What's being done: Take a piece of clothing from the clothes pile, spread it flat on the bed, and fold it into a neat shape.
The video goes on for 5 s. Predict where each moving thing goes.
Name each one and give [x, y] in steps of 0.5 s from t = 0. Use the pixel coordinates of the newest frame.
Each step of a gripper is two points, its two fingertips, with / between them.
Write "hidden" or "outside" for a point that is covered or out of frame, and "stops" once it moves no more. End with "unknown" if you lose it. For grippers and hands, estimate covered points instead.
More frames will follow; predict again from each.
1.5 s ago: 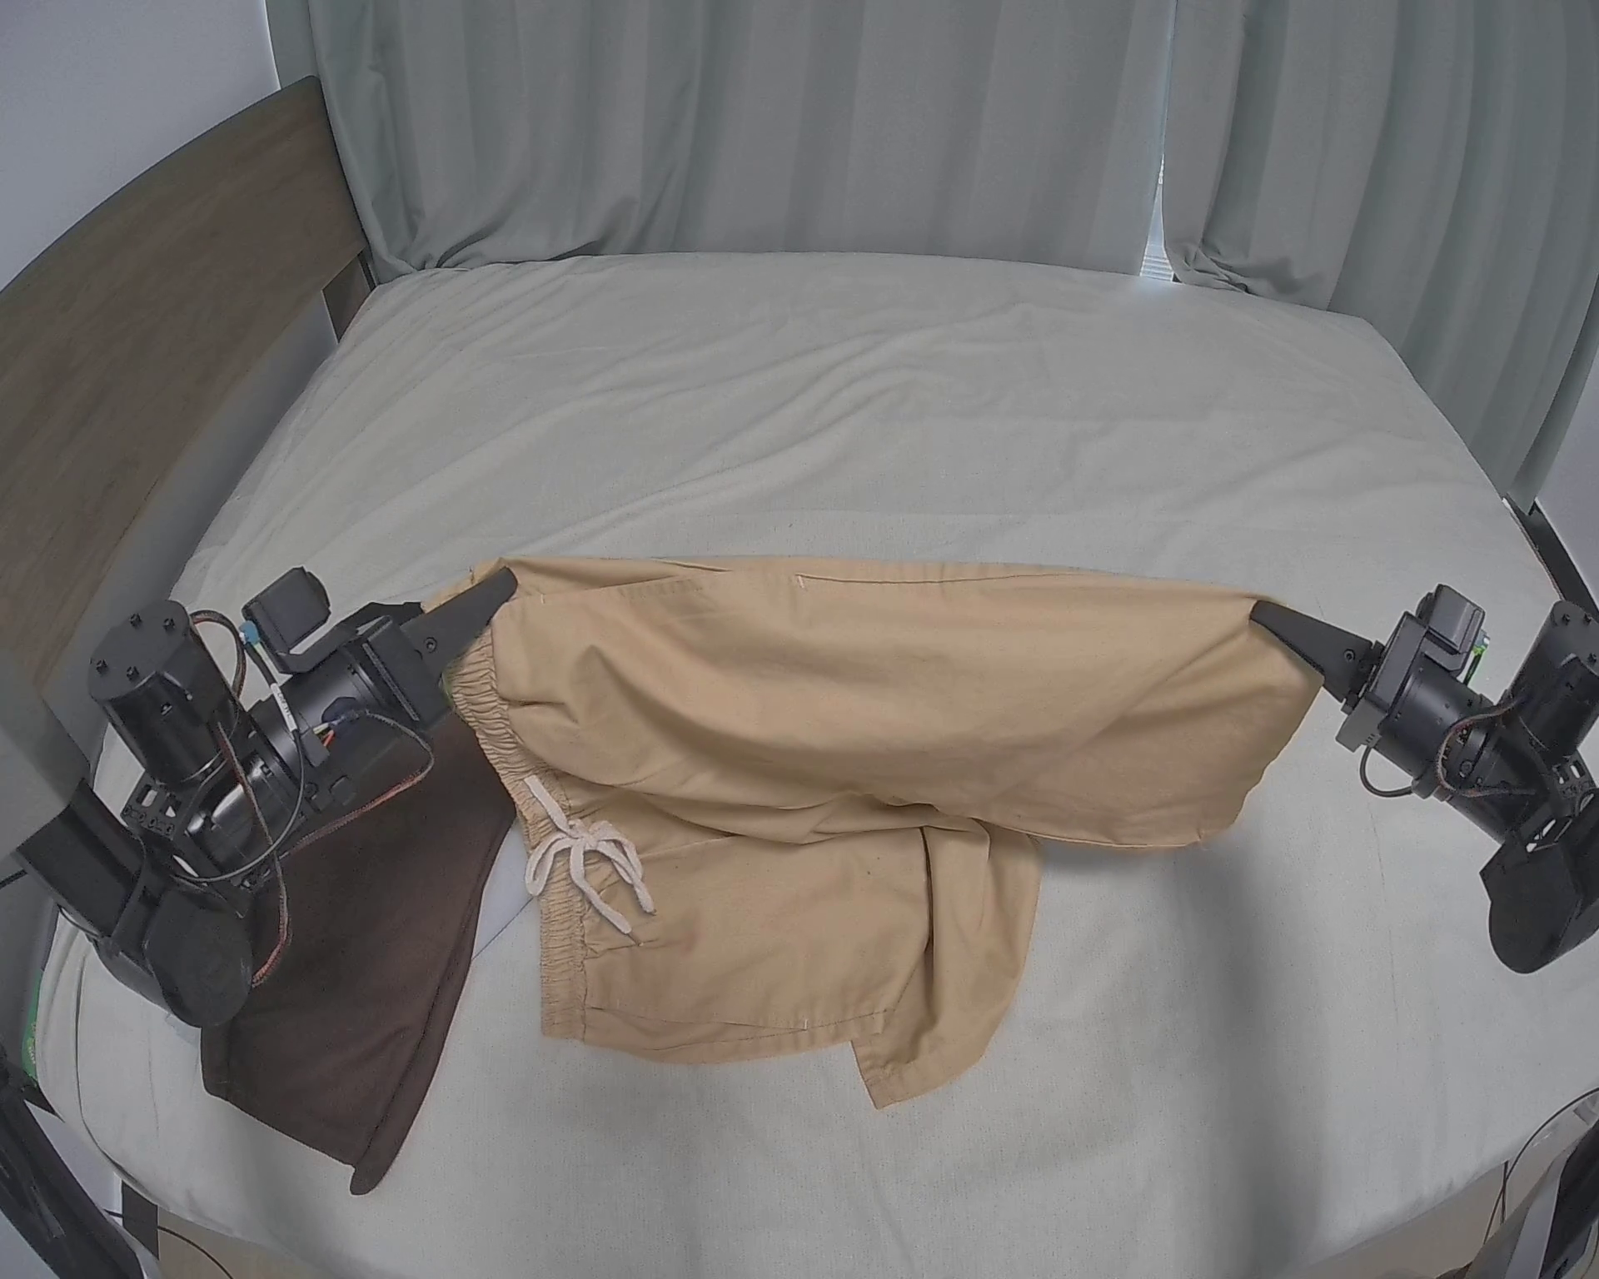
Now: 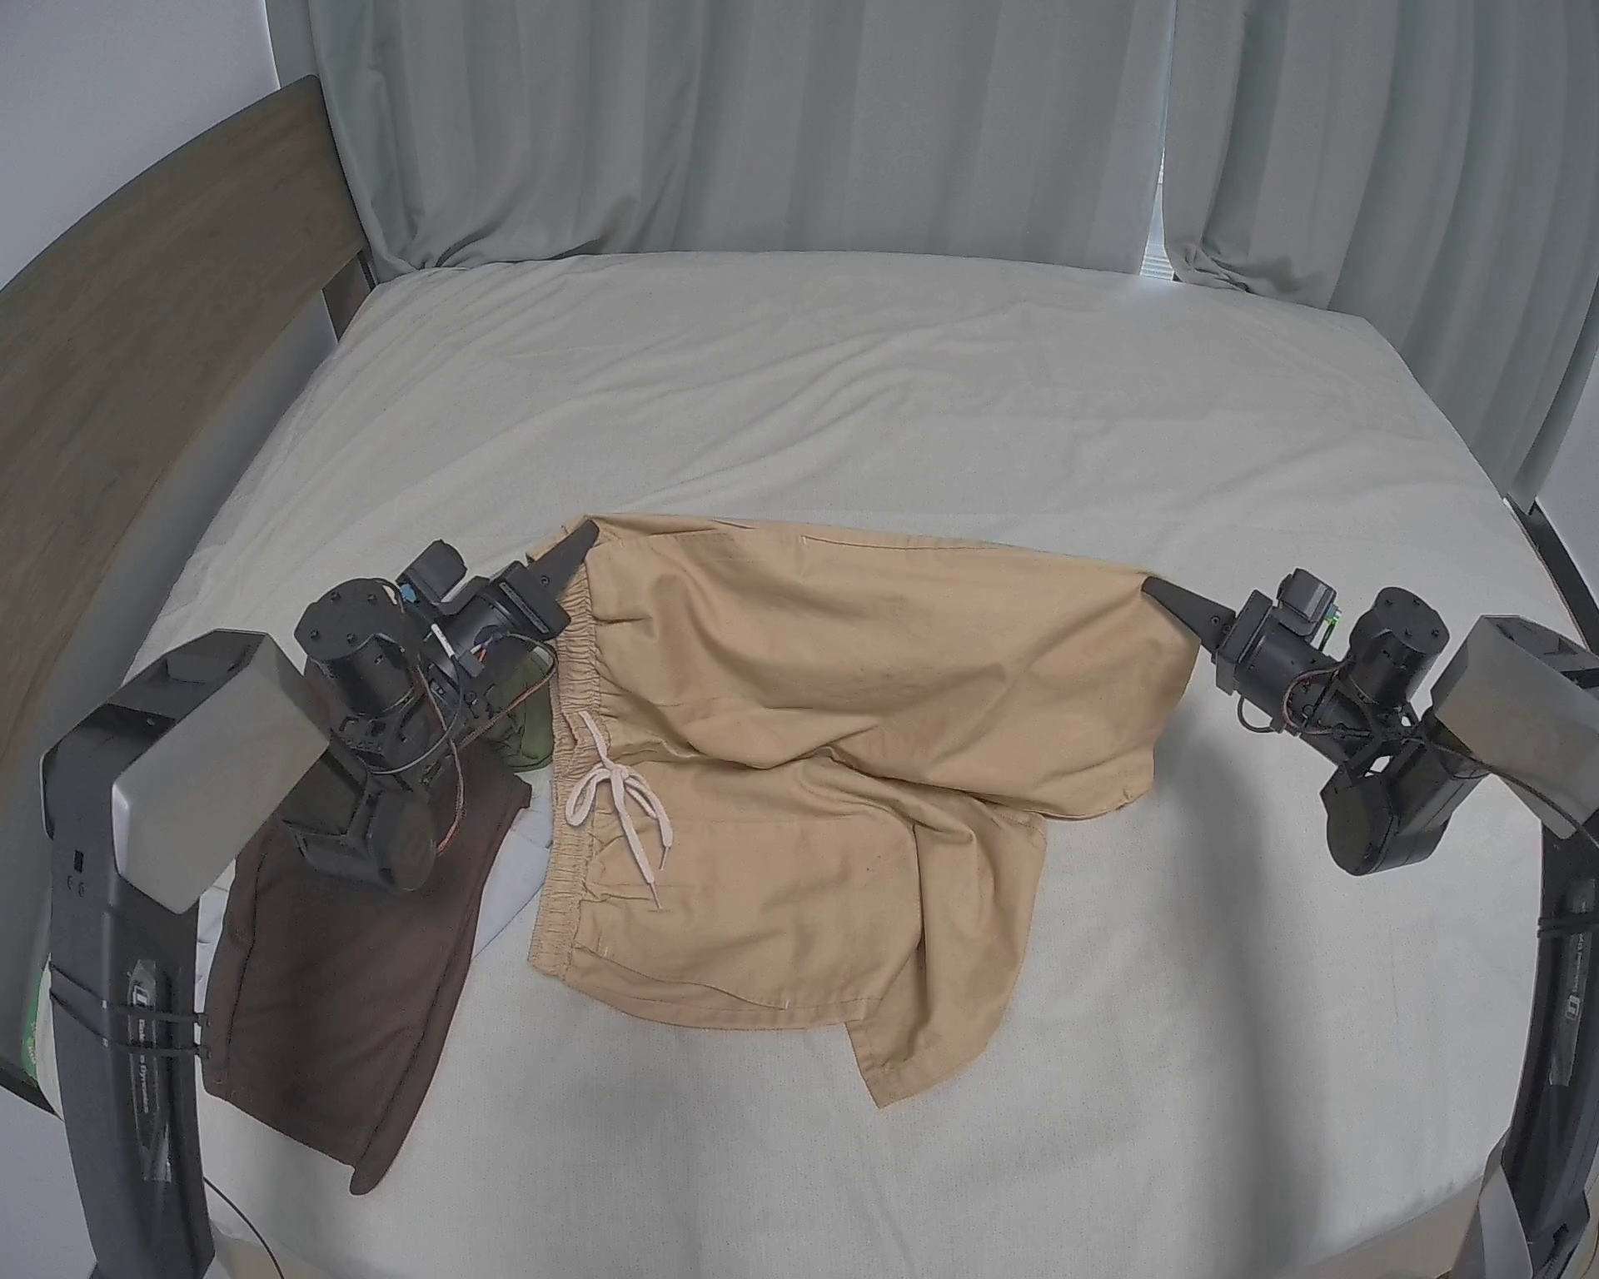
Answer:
tan drawstring shorts: [835, 772] [829, 788] [823, 805] [819, 816] stops
robot's left gripper: [586, 531]/[589, 529] [582, 543]/[585, 541] [574, 569]/[608, 535] [567, 607]/[613, 554] [535, 659]/[580, 602] [501, 741]/[549, 710] [472, 771]/[533, 776] [482, 796]/[543, 800] stops
robot's right gripper: [1152, 580]/[1152, 581] [1142, 578]/[1142, 579] [1133, 544]/[1143, 571] [1137, 600]/[1157, 633] [1148, 664]/[1175, 691] [1127, 792]/[1162, 804] [1074, 874]/[1115, 882] [1007, 968]/[1057, 967] [946, 1021]/[999, 1012] [915, 1040]/[970, 1027] [930, 964]/[980, 961]

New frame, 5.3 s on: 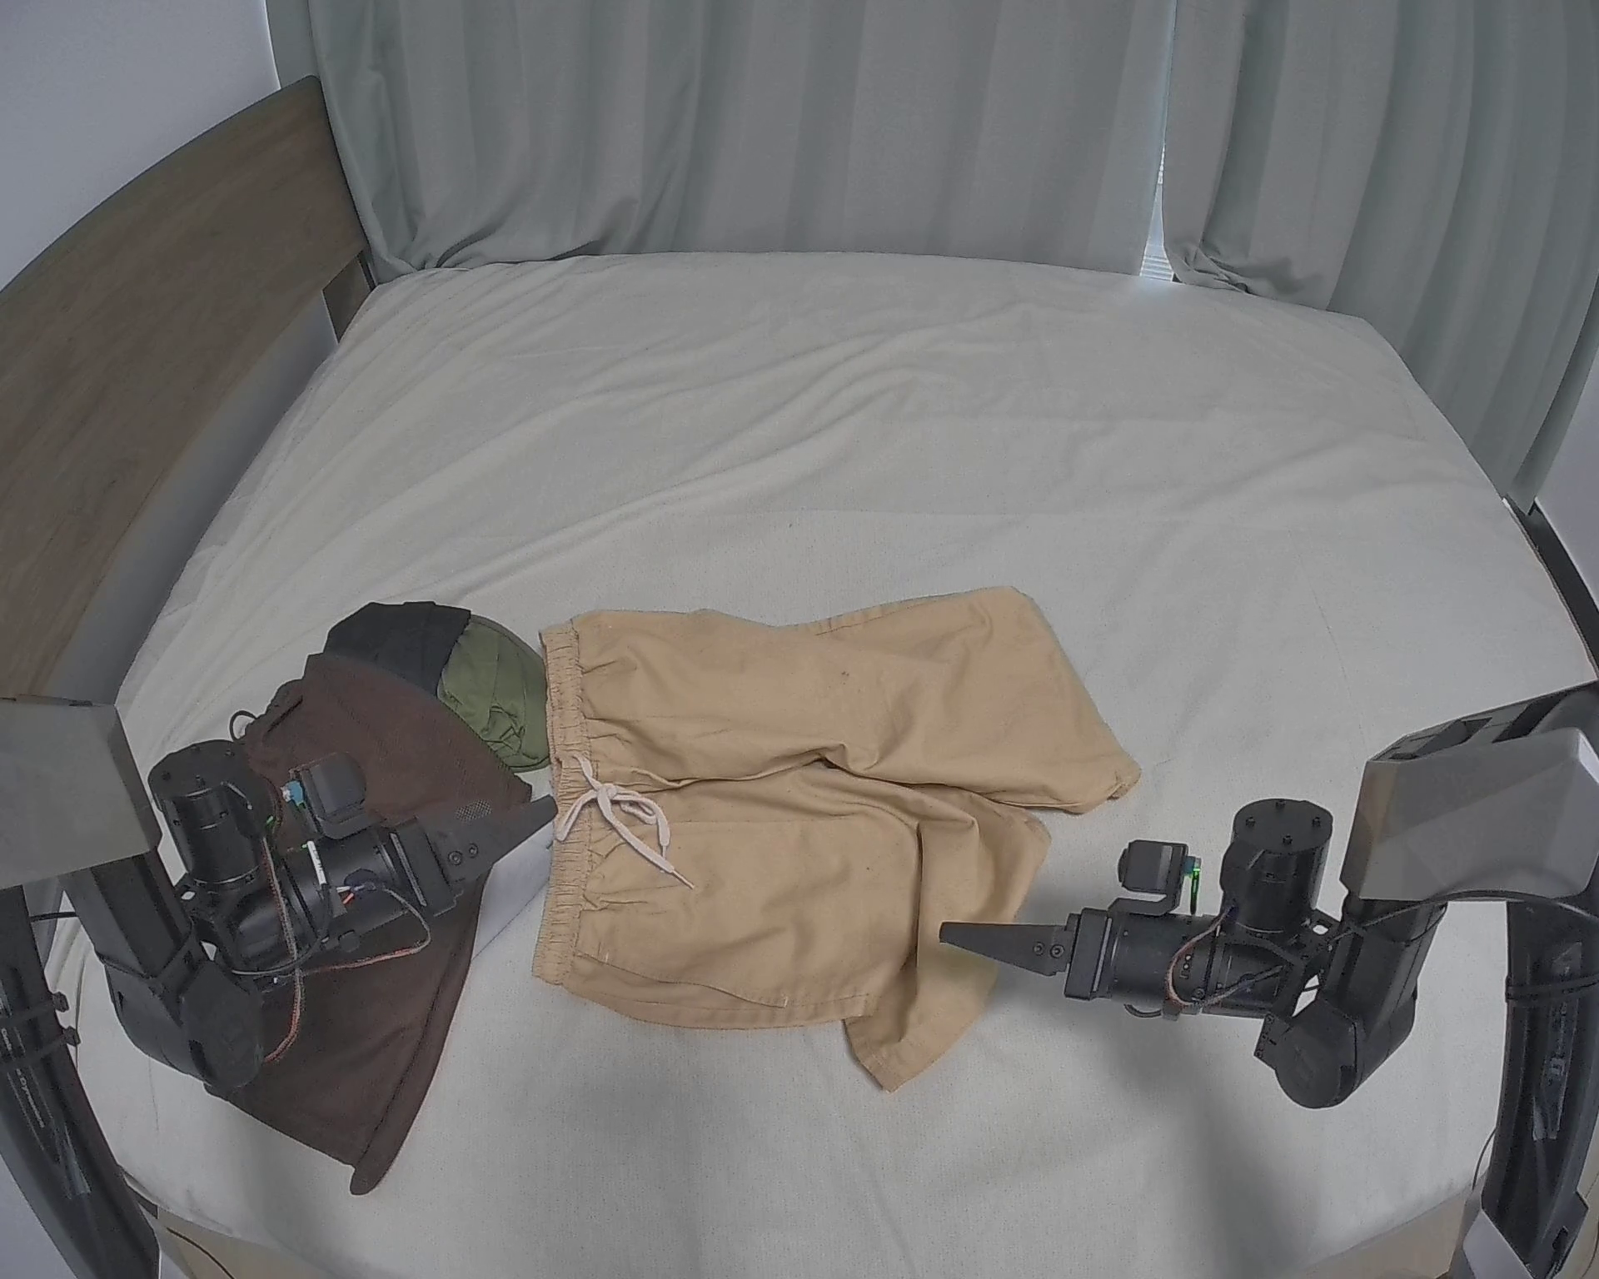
robot's right gripper: [947, 922]/[994, 923] [949, 885]/[1002, 893] [1001, 895]/[1054, 910] [988, 864]/[1039, 878] [950, 824]/[998, 840] [950, 862]/[993, 886] [1001, 846]/[1039, 872] [1085, 838]/[1124, 862] [1036, 948]/[1084, 963] [964, 913]/[1017, 932] [1026, 824]/[1077, 856]

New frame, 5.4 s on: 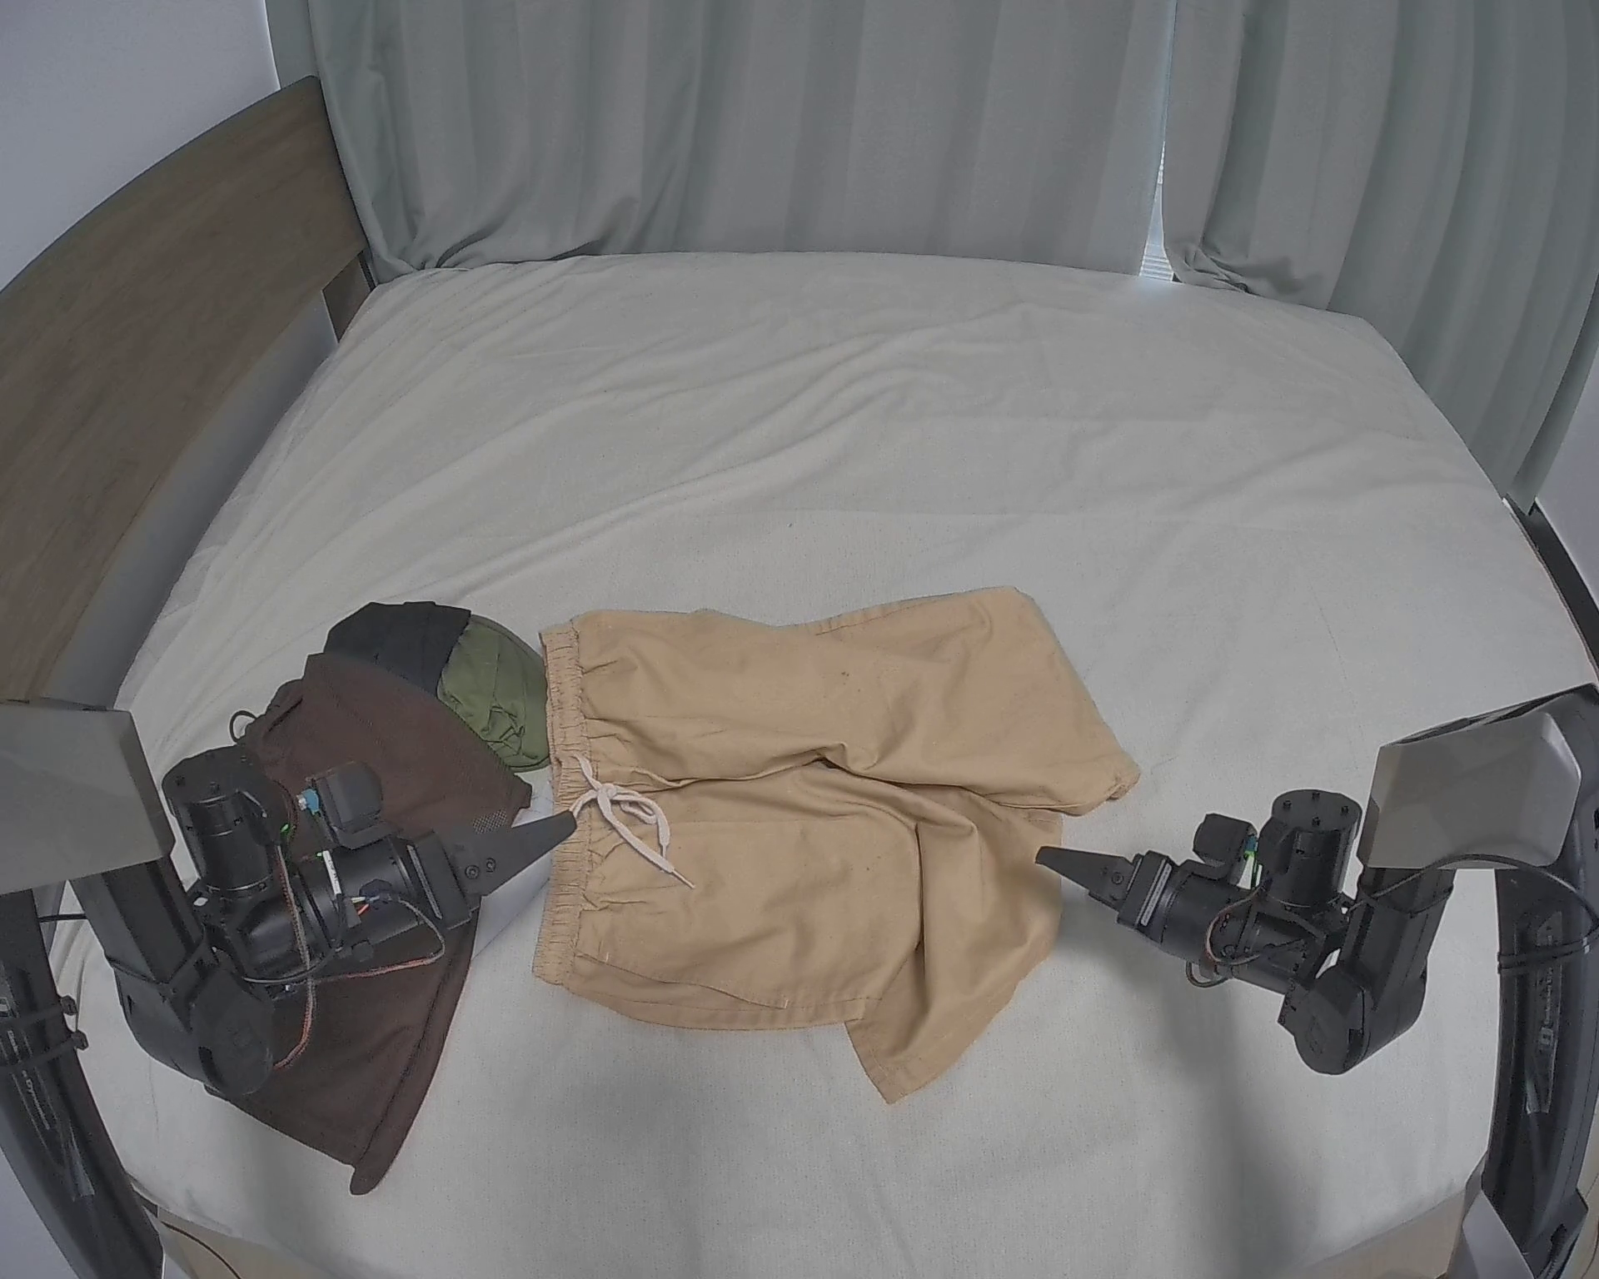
robot's left gripper: [505, 812]/[568, 820] [506, 812]/[568, 820] [505, 810]/[568, 818] [504, 809]/[567, 817] [504, 807]/[567, 816] [505, 808]/[568, 817] [504, 810]/[567, 818] [507, 822]/[570, 829] [508, 836]/[571, 846] [508, 864]/[569, 875] [509, 901]/[570, 908]
robot's right gripper: [1043, 855]/[1096, 888] [1004, 930]/[1065, 946] [946, 932]/[1009, 942] [967, 913]/[1030, 922] [988, 899]/[1027, 906] [1060, 877]/[1063, 878] [1107, 801]/[1109, 802] [1108, 798]/[1111, 799] [1088, 823]/[1145, 842] [1118, 876]/[1178, 891] [1115, 876]/[1176, 890]

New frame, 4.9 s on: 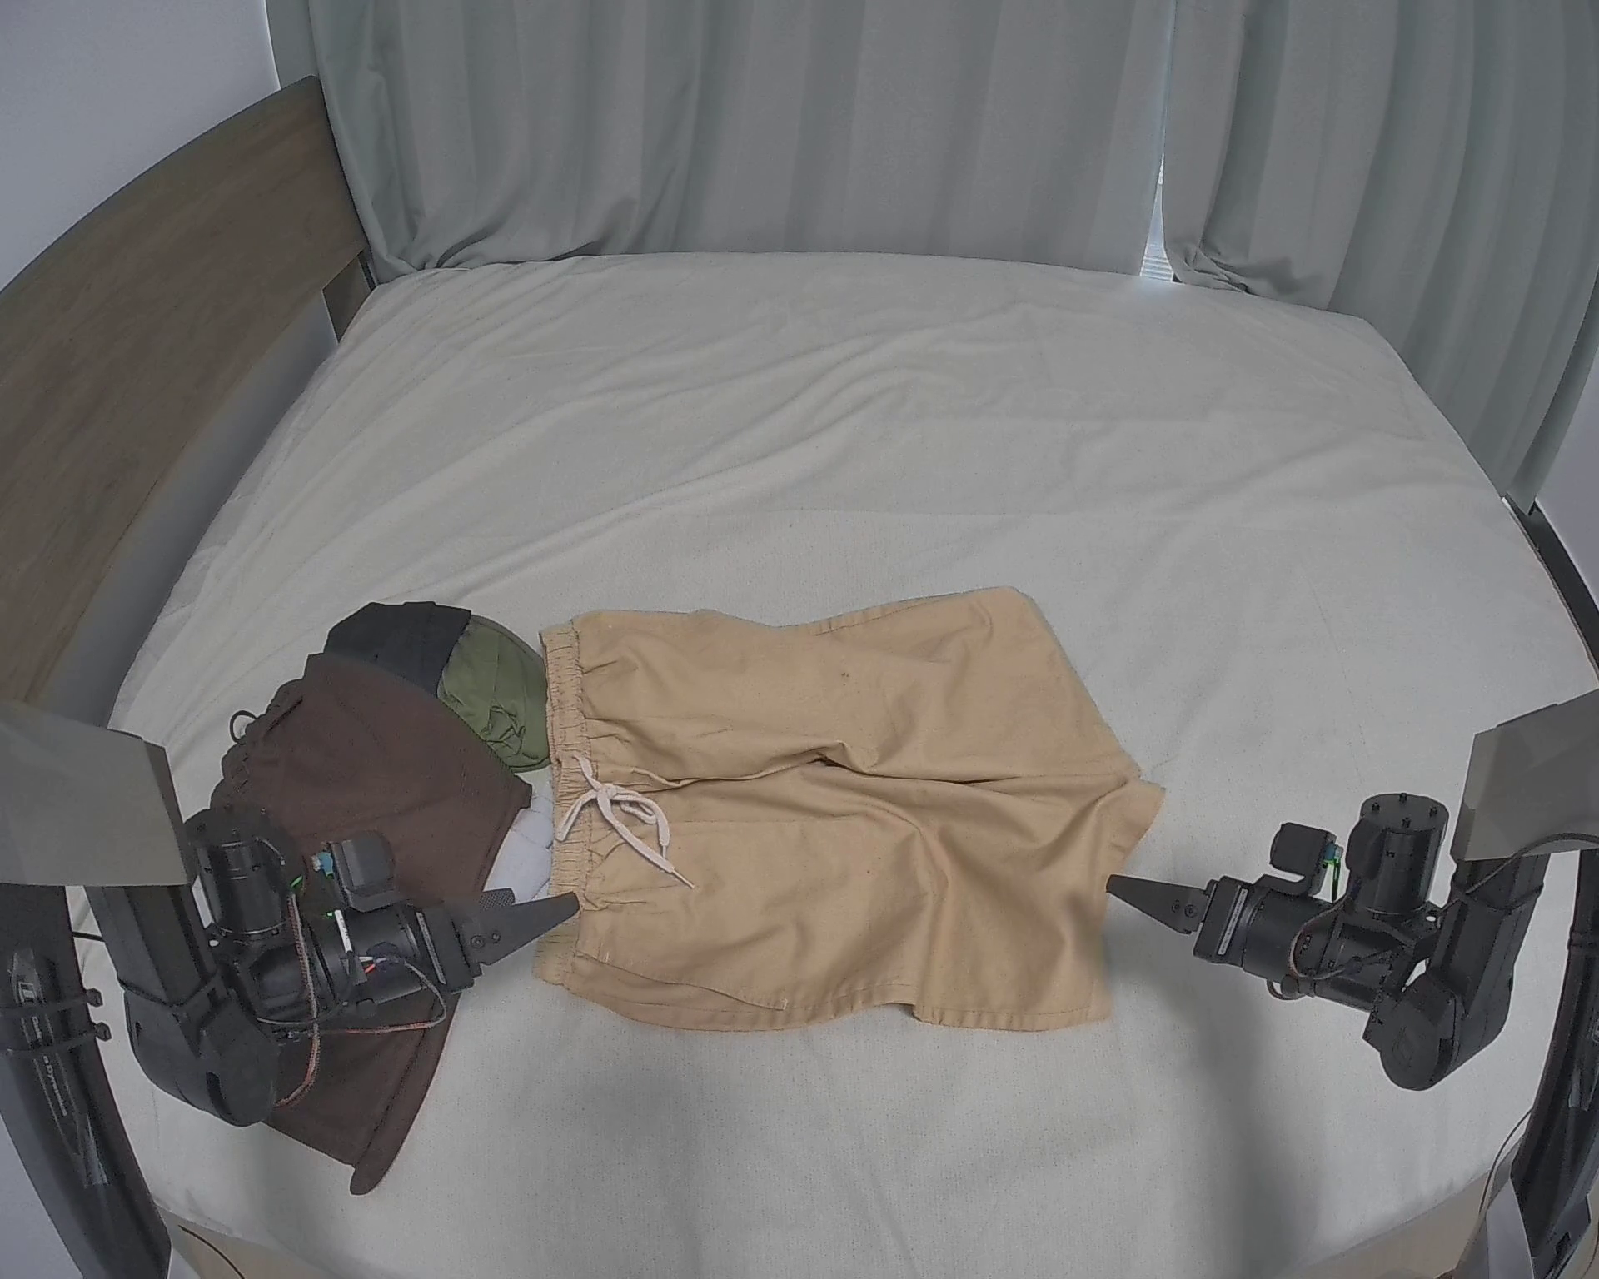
robot's left gripper: [510, 893]/[571, 902] [513, 928]/[574, 931] [517, 939]/[580, 936] [536, 952]/[599, 944] [541, 947]/[603, 938] [569, 947]/[574, 946] stops
robot's right gripper: [1115, 877]/[1175, 891] [1114, 876]/[1174, 890] [1113, 878]/[1173, 893] [1113, 876]/[1173, 891] [1111, 877]/[1171, 892] [1104, 912]/[1165, 926] [1075, 965]/[1137, 978] [1028, 992]/[1092, 1001] [1034, 979]/[1097, 990] [1052, 973]/[1111, 985] [1080, 983]/[1097, 987]

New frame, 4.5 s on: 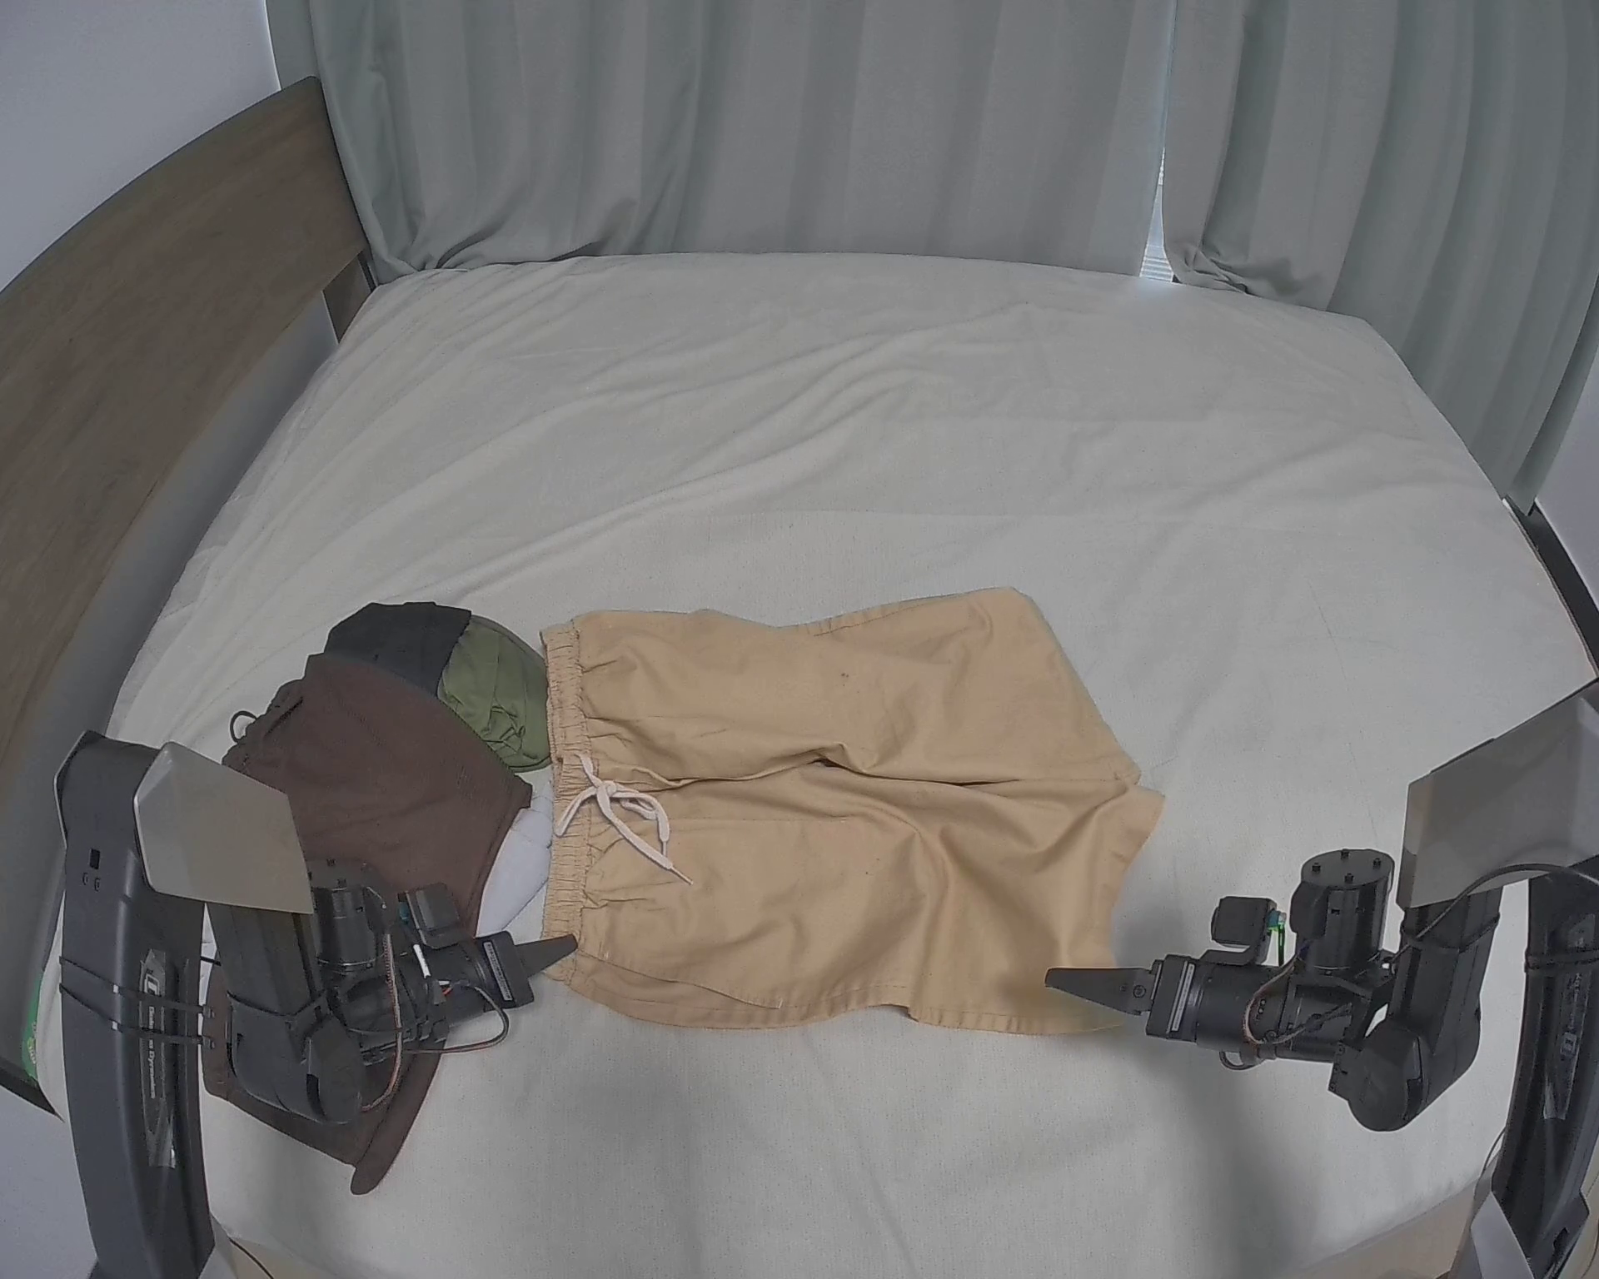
tan drawstring shorts: [839, 817] [842, 819] [844, 821] [844, 846] [844, 866] [844, 869] [844, 869] [844, 869] [844, 869] [844, 869] [847, 884]
robot's left gripper: [565, 939]/[570, 938] [565, 940]/[570, 939] [564, 935]/[569, 934] [535, 954]/[540, 953] [525, 978]/[530, 978] [508, 996]/[569, 999] [513, 1002]/[567, 1003] [540, 1003]/[546, 1003] [542, 1007]/[547, 1007] [542, 1005]/[547, 1006] [545, 1035]/[550, 1036]
robot's right gripper: [1052, 973]/[1111, 985] [1080, 983]/[1097, 987] [1106, 980]/[1108, 981] [1146, 1022]/[1149, 1022] [1154, 1048]/[1157, 1048] [1122, 1033]/[1181, 1035] [1120, 1040]/[1180, 1038] [1114, 1043]/[1173, 1039] [1087, 1062]/[1149, 1052] [1116, 1068]/[1119, 1068] [1129, 1083]/[1132, 1083]

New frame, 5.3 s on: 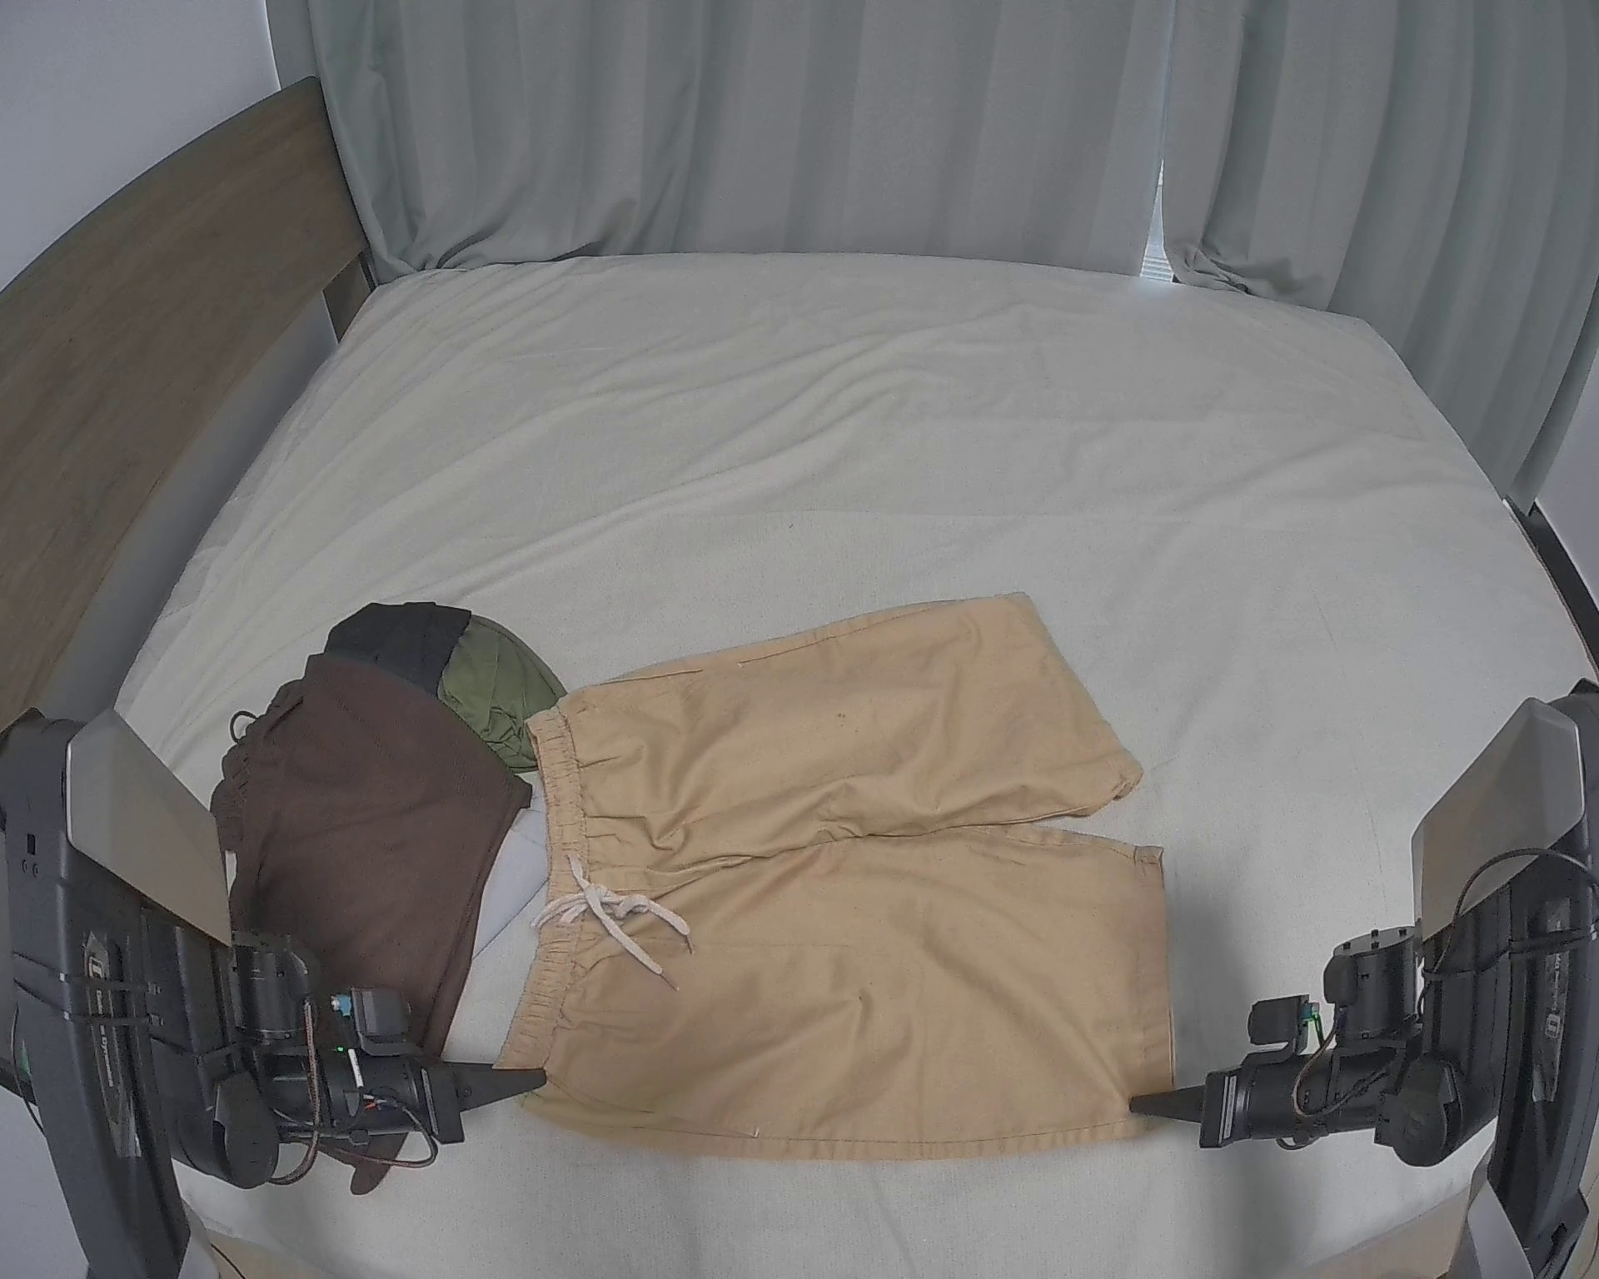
tan drawstring shorts: [849, 899] [849, 908] [847, 893] [844, 874] [844, 851] [848, 826] [852, 800] [855, 780] [855, 770] [855, 760] [855, 754]
robot's left gripper: [536, 1078]/[540, 1080] [530, 1101]/[535, 1104] [535, 1078]/[539, 1081] [537, 983]/[541, 984] [530, 928]/[534, 928] [525, 900]/[529, 900] [525, 871]/[529, 870] [517, 859]/[521, 857] [511, 817]/[515, 815] [511, 796]/[515, 793] [521, 757]/[525, 754]
robot's right gripper: [1136, 1099]/[1139, 1098] [1142, 1088]/[1145, 1088] [1144, 1073]/[1146, 1072] [1152, 1010]/[1155, 1009] [1167, 908]/[1170, 908] [1168, 816]/[1171, 817] [1168, 742]/[1170, 743] [1159, 660]/[1161, 661] [1158, 584]/[1161, 585] [1143, 579]/[1145, 581] [1123, 588]/[1125, 589]

